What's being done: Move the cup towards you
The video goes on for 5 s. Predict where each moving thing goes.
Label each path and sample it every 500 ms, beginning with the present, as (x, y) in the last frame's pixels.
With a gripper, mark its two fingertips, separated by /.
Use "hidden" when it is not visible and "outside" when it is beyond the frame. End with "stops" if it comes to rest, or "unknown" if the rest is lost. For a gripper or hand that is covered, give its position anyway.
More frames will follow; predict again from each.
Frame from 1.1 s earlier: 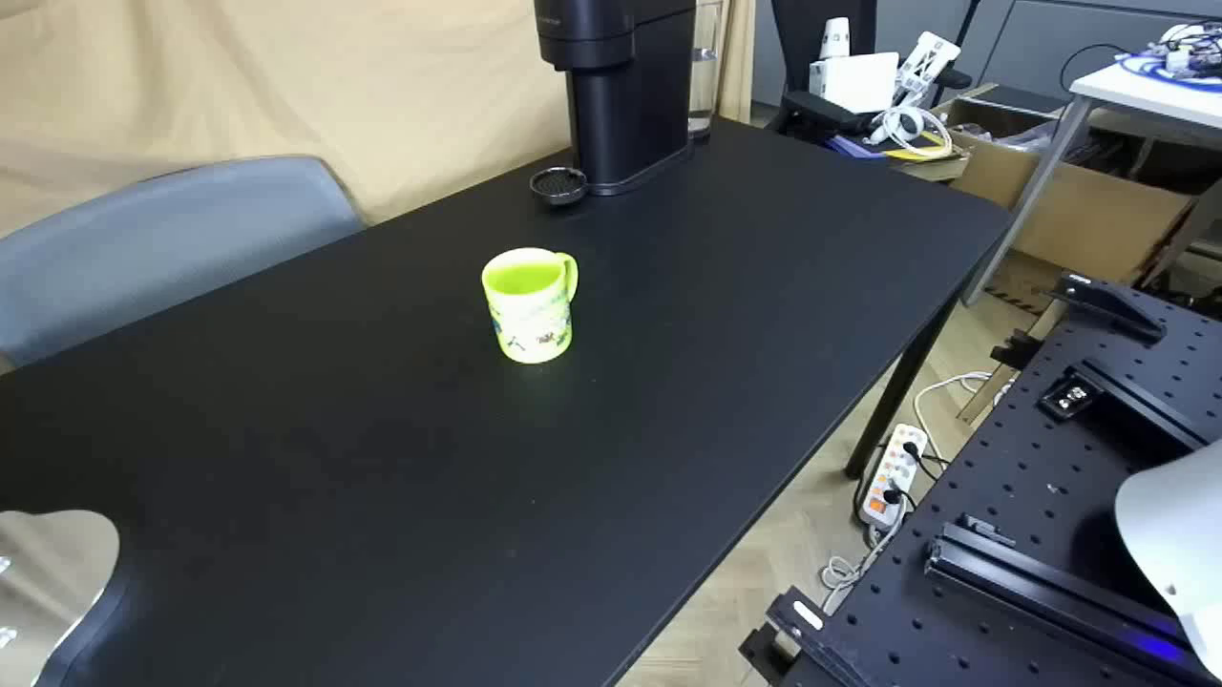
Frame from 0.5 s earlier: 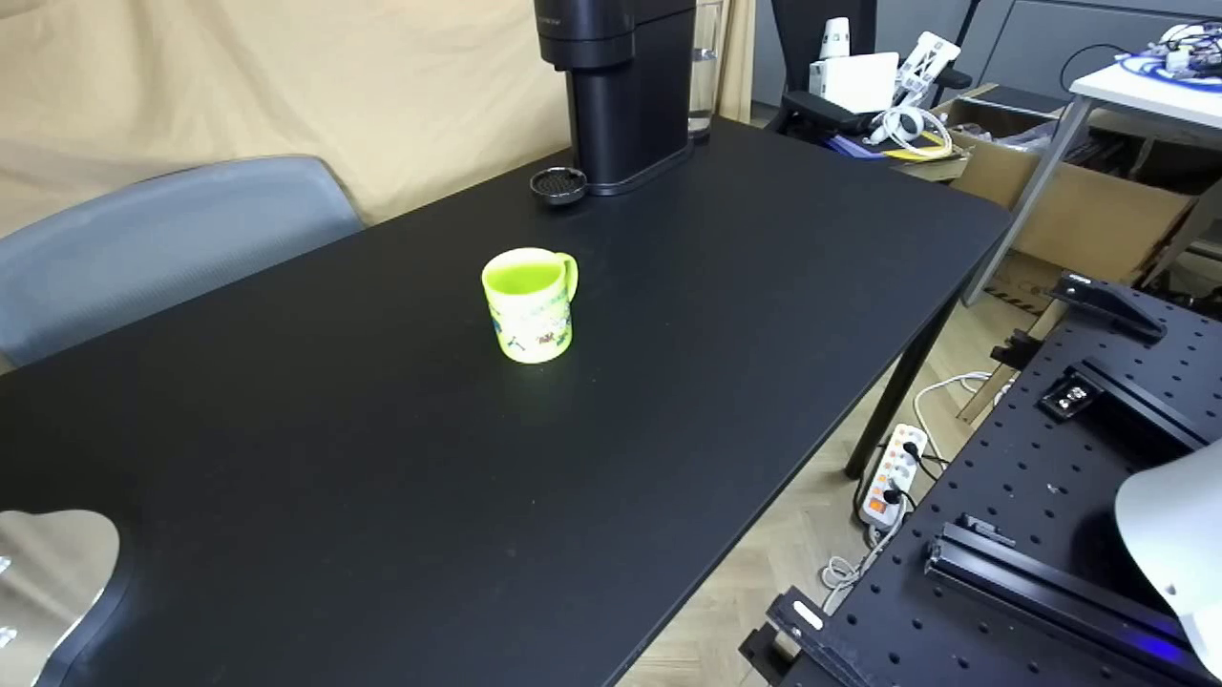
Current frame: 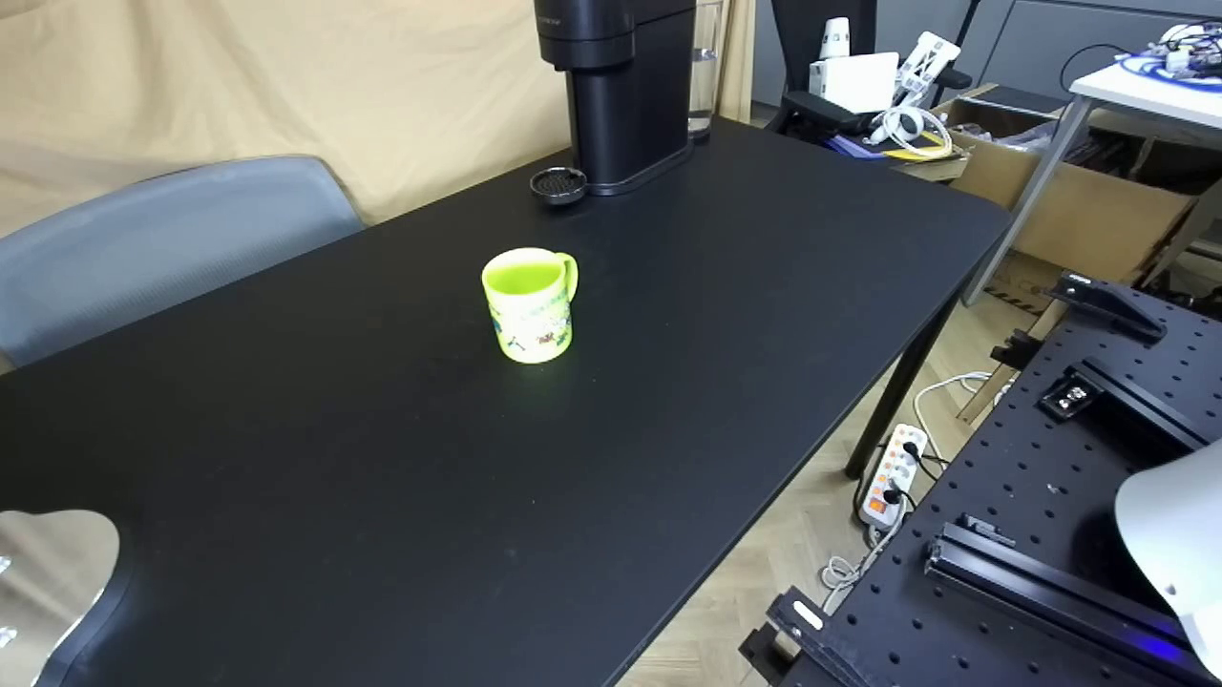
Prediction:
gripper: outside outside outside outside outside (685, 79)/(625, 114) (679, 116)/(628, 157) (599, 154)/(560, 206) (572, 176)/(532, 228) (567, 192)/(532, 242) (553, 224)/(529, 267)

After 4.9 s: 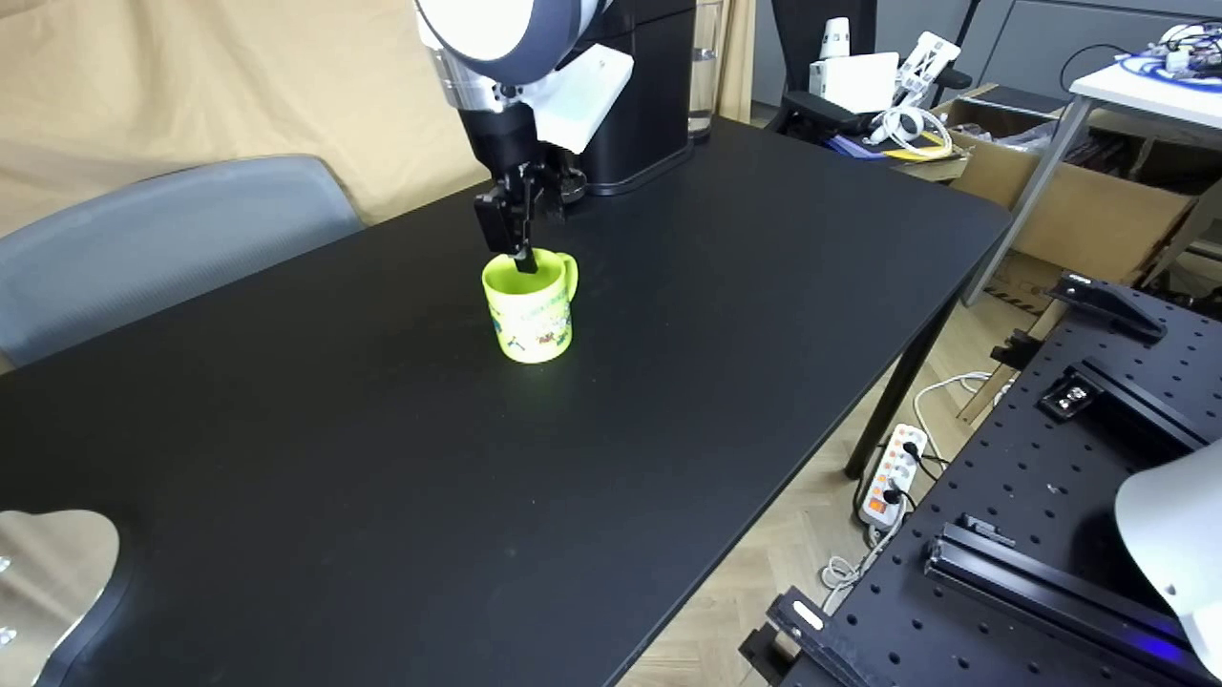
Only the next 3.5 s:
lime green patterned mug: (529, 305) (528, 306) (512, 322) (546, 309) (624, 300) (645, 313) stops
gripper: (556, 219)/(529, 265) (533, 250)/(523, 271) (516, 281)/(514, 285) (544, 267)/(543, 272) (624, 259)/(623, 264) (645, 272)/(643, 277) (650, 260)/(643, 281) (660, 225)/(641, 267)

